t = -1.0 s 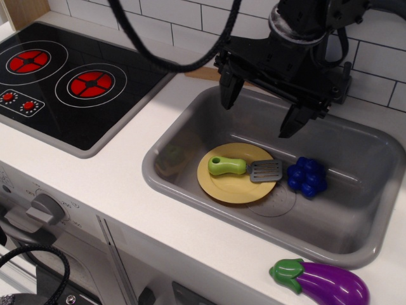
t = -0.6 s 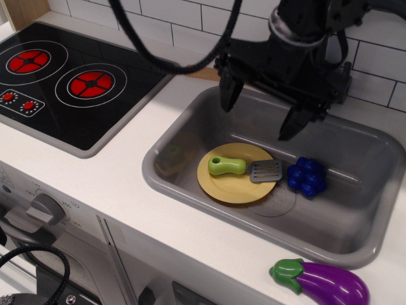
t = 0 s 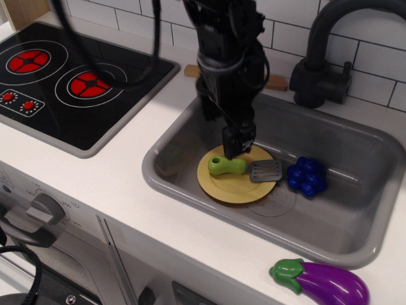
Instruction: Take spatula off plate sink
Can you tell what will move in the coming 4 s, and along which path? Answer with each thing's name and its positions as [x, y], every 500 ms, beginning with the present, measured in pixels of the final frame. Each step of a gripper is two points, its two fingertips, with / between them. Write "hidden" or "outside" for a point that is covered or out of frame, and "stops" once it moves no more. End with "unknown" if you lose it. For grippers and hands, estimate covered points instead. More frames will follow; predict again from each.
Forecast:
green-handled gray spatula: [246, 168] [246, 168] [246, 168] [246, 168] [245, 164] [245, 156] [247, 151] [294, 196] [305, 220]
black robot gripper: [209, 120]/[229, 158] [214, 135]/[227, 171] [215, 149]/[225, 184] [219, 157]/[225, 183] [224, 165]/[227, 179] [224, 158]/[227, 172] [224, 153]/[228, 166] [268, 200]/[272, 214] [282, 222]/[285, 236]

